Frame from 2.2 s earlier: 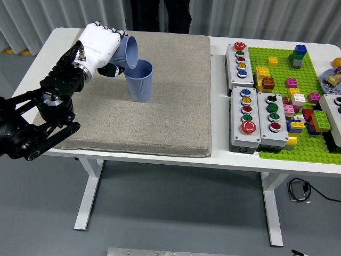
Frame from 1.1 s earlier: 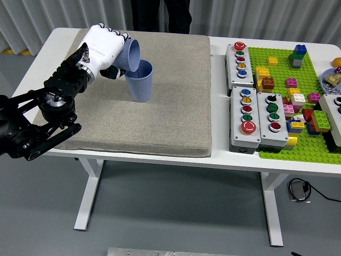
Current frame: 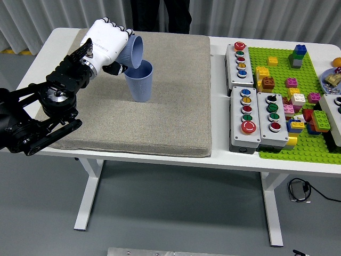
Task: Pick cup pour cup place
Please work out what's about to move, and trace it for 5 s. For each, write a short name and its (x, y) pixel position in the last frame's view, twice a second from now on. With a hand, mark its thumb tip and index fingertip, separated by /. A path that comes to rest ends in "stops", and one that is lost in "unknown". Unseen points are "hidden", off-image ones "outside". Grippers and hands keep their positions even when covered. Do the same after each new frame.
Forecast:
blue ribbed plastic cup: (124, 51) (115, 32) (106, 21) (96, 26) (94, 41) (84, 60) (81, 81) (84, 83) (86, 84) stops
left robot hand: (126, 68)/(133, 35) (120, 50)/(119, 14) (112, 40)/(104, 1) (108, 41)/(91, 7) (111, 47)/(82, 27) (99, 60)/(69, 52) (96, 81)/(66, 72) (99, 83)/(68, 74) (101, 85)/(71, 75) (104, 87)/(72, 75) (106, 87)/(74, 71)

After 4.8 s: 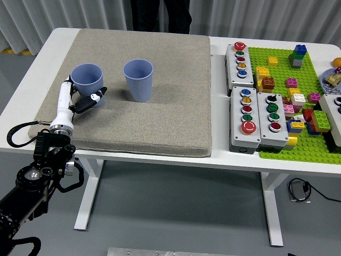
left robot hand: (106, 89)/(72, 75) (106, 85)/(77, 63) (102, 88)/(71, 66) (90, 93)/(59, 69) (57, 47)/(15, 16) (53, 8)/(36, 1) (27, 7)/(18, 2) (0, 27)/(0, 13) (0, 36)/(0, 23) (1, 29)/(0, 19) (2, 23)/(0, 15)

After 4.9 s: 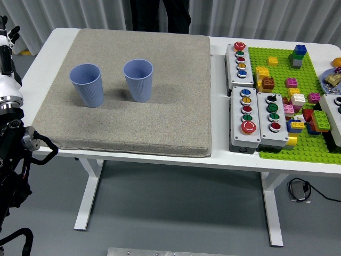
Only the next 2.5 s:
left robot hand: (2, 24)/(0, 16) (2, 21)/(0, 10) (3, 17)/(1, 8) (5, 15)/(4, 9) (7, 18)/(6, 12) (6, 12)/(5, 5)

